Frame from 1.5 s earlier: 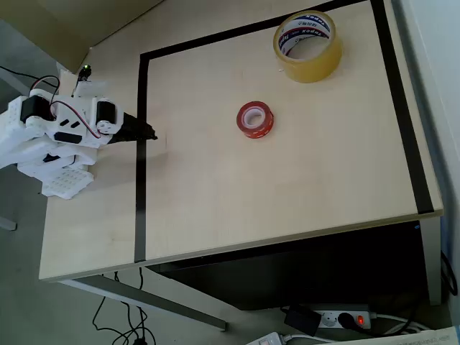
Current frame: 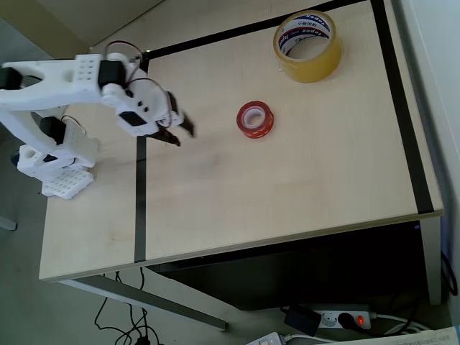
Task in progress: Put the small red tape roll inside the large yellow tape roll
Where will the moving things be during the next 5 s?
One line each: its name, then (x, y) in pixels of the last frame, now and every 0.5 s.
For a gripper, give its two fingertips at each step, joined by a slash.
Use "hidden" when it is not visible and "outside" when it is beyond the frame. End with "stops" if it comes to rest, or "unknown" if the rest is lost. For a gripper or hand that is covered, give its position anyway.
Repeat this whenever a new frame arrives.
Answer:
small red tape roll: (255, 119) (255, 119) (251, 121) (246, 120) (248, 94) (266, 16) (293, 19) (308, 37) stops
gripper: (183, 141)/(194, 137) (200, 130)/(236, 110) (215, 143)/(256, 122) (222, 144)/(227, 141) (242, 110)/(247, 105) (274, 24)/(275, 17) (298, 40)/(299, 33) (300, 52)/(306, 34) (266, 82)/(266, 82) (183, 76)/(183, 76) (165, 109)/(165, 109)

